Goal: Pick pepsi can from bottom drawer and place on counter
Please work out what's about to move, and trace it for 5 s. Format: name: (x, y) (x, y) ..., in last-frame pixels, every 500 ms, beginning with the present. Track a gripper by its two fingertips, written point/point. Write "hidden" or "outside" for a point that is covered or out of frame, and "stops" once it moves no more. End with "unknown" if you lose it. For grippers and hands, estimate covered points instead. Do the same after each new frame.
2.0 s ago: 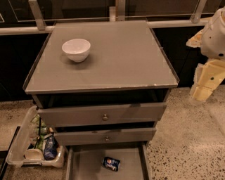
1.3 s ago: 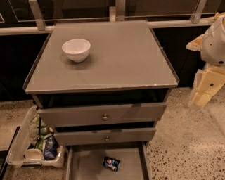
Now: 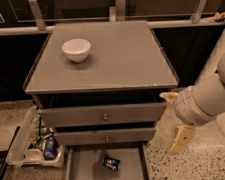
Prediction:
robot gripper: (160, 95)/(173, 153) (145, 111)/(153, 165) (135, 125)/(139, 175) (133, 127)/(134, 176) (134, 123)/(134, 169) (135, 122)/(134, 167) (132, 125)/(130, 167) (130, 128)/(127, 168) (127, 135)/(126, 173) (126, 137)/(124, 174) (123, 144)/(120, 179)

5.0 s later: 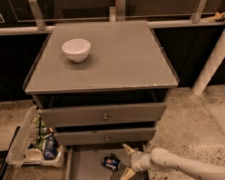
blue pepsi can: (111, 164) (111, 164) (111, 164) (111, 164) (111, 164) (111, 164) (110, 165) (110, 165) (112, 164) (116, 161) (120, 159)
robot gripper: (123, 144)/(120, 179) (121, 149)/(118, 179) (120, 151)/(117, 179) (120, 152)/(116, 179) (118, 153)/(114, 179) (116, 155)/(111, 179) (114, 159)/(109, 175) (114, 159)/(110, 174) (116, 157)/(113, 173) (120, 154)/(118, 170) (124, 152)/(122, 168)

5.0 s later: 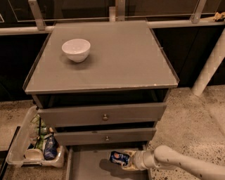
blue pepsi can: (120, 159) (122, 155) (124, 151) (125, 143) (127, 142) (131, 137) (135, 129) (132, 111) (132, 96) (130, 80) (126, 61)
robot gripper: (124, 152)/(122, 168) (126, 147)/(125, 165) (127, 143)/(128, 162) (129, 134)/(128, 154) (131, 132)/(131, 153) (135, 127)/(135, 149) (138, 117)/(140, 142) (136, 99)/(138, 124) (136, 84)/(138, 110) (135, 68)/(136, 93) (131, 49)/(131, 73)

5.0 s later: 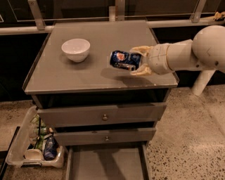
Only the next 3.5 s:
blue pepsi can: (126, 61) (123, 54) (122, 52) (122, 52) (123, 54) (124, 56) (123, 58) (126, 60)
robot gripper: (131, 49)/(131, 73) (128, 44)/(127, 67) (128, 43)/(125, 64) (128, 43)/(124, 63) (129, 45)/(124, 64) (130, 48)/(126, 66) (129, 50)/(126, 69) (134, 42)/(128, 77)

